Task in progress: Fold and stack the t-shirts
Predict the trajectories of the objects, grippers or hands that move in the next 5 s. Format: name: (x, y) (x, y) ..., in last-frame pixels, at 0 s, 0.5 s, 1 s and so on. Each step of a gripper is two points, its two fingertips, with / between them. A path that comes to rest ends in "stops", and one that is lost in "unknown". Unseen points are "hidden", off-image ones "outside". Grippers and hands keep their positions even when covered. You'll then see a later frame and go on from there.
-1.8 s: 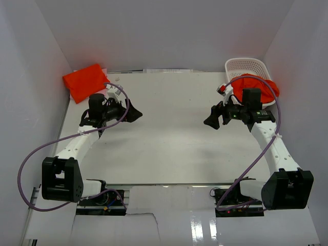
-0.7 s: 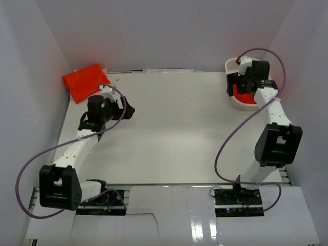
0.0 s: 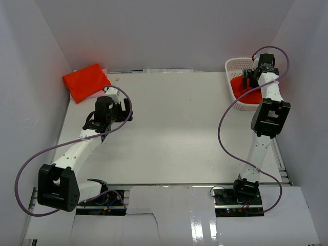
orange-red t-shirt: (253, 89) (253, 89) (252, 89) (245, 77) (226, 87) (201, 115) (182, 128) (171, 129) stops
robot's left gripper: (116, 112)/(132, 112) (117, 111)/(132, 111) (118, 111)/(133, 112) (118, 111)/(133, 111) (112, 109)/(129, 109) (105, 109)/(122, 106) (104, 109)/(121, 106) (104, 110)/(121, 106) (105, 112)/(122, 108) (105, 115)/(120, 111) (105, 115)/(120, 111)
robot's right gripper: (246, 88)/(261, 88) (244, 97)/(256, 96) (250, 92)/(251, 92) (256, 63)/(257, 63) (235, 74)/(236, 73) (203, 104)/(203, 104) (187, 107)/(187, 106) (190, 119)/(199, 106) (190, 142)/(197, 126) (184, 155)/(188, 140) (180, 157)/(182, 145)

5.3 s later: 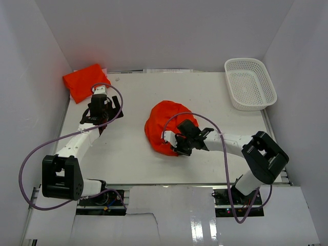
orange-red t-shirt: (170, 128) (169, 122) (175, 117) (178, 114) (178, 114) (178, 114) (178, 113) (180, 108) (183, 108) (186, 110) (186, 110)
robot's left gripper: (105, 115)/(120, 111) (105, 115)/(120, 111) (106, 115)/(121, 111) (107, 114)/(122, 111) (107, 114)/(123, 111) (107, 114)/(123, 111) (107, 114)/(122, 111) (108, 114)/(123, 111) (116, 112)/(132, 112) (119, 111)/(134, 112) (120, 111)/(135, 112)
robot's right gripper: (179, 153)/(179, 152) (168, 125)/(168, 125) (186, 110)/(186, 110) (187, 111)/(194, 105) (186, 129)/(192, 117) (181, 127)/(185, 115) (178, 120)/(178, 120) (172, 92)/(172, 92) (201, 93)/(201, 93) (196, 96)/(204, 91) (182, 106)/(187, 98)

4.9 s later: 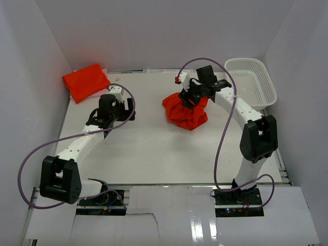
orange-red t-shirt: (186, 110) (186, 111) (186, 111) (185, 111) (184, 112) (182, 108) (176, 108) (177, 109) (178, 108) (178, 108) (171, 112)
robot's left gripper: (120, 111)/(135, 112) (120, 111)/(135, 112) (120, 111)/(135, 112) (120, 111)/(135, 112) (120, 111)/(136, 112) (133, 109)/(148, 114) (156, 104)/(168, 116) (153, 104)/(165, 116) (162, 109)/(165, 112) (161, 94)/(161, 94) (155, 77)/(155, 77)
robot's right gripper: (183, 106)/(187, 97) (176, 108)/(178, 101) (175, 108)/(178, 102) (174, 107)/(176, 103) (176, 108)/(176, 108) (173, 83)/(173, 83) (177, 74)/(177, 74) (178, 74)/(178, 74) (180, 76)/(180, 76) (190, 79)/(190, 79) (182, 87)/(190, 75)

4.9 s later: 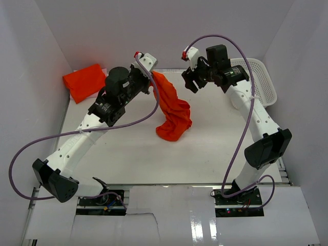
orange-red t-shirt: (172, 109) (167, 118) (168, 119) (169, 120) (169, 120) (170, 118) (176, 114) (186, 117) (190, 119) stops
robot's left gripper: (155, 73)/(155, 73) (158, 88)/(158, 88) (166, 96)/(166, 96) (171, 96)/(171, 96) (172, 100)/(172, 100) (167, 95)/(170, 100) (155, 90)/(168, 103) (169, 91)/(178, 104) (175, 94)/(174, 107) (184, 104)/(179, 114) (189, 120)/(189, 120)
robot's right gripper: (186, 86)/(194, 76) (178, 90)/(182, 76) (176, 105)/(175, 94) (174, 107)/(172, 96) (170, 106)/(169, 95) (170, 99)/(170, 99) (188, 79)/(188, 79) (199, 87)/(199, 87) stops

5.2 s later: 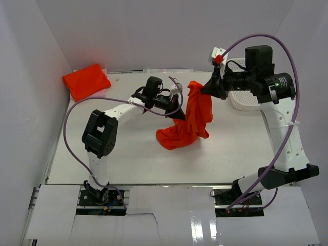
orange-red t-shirt: (190, 119) (170, 97) (173, 113) (170, 144) (167, 156) (166, 150) (165, 138) (165, 138) (165, 138) stops
robot's left gripper: (186, 119)/(186, 119) (163, 72)/(163, 72) (151, 103)/(151, 103) (155, 115)/(155, 115) (163, 131)/(163, 131) (158, 111)/(158, 111) (149, 99)/(162, 105) (137, 100)/(152, 110) (123, 118)/(139, 119) (126, 138)/(137, 128) (125, 159)/(136, 147)
robot's right gripper: (200, 90)/(200, 90) (194, 77)/(194, 77) (213, 101)/(213, 101) (214, 111)/(214, 111) (206, 122)/(206, 122) (203, 106)/(203, 106) (203, 105)/(203, 105) (204, 104)/(204, 104) (206, 102)/(206, 102) (208, 102)/(208, 102) (209, 101)/(209, 101)

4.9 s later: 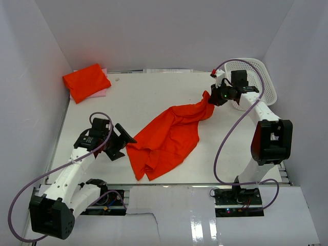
orange-red t-shirt: (167, 137) (167, 137) (167, 137) (167, 137) (168, 137) (170, 136) (177, 129) (184, 120) (181, 121) (179, 125) (178, 131)
robot's left gripper: (125, 154)/(136, 142) (125, 171)/(136, 159) (128, 179)/(139, 167) (133, 182)/(144, 171) (134, 176)/(142, 167) (138, 173)/(139, 172) (139, 144)/(139, 144) (134, 124)/(134, 124) (140, 120)/(140, 120) (138, 109)/(138, 109) (142, 133)/(142, 133)
robot's right gripper: (209, 101)/(209, 101) (209, 101)/(209, 101) (209, 101)/(209, 101) (210, 102)/(210, 102) (210, 101)/(210, 101) (211, 102)/(211, 102) (212, 89)/(212, 89) (214, 79)/(214, 79) (210, 78)/(210, 78) (218, 94)/(218, 94) (212, 107)/(212, 107)

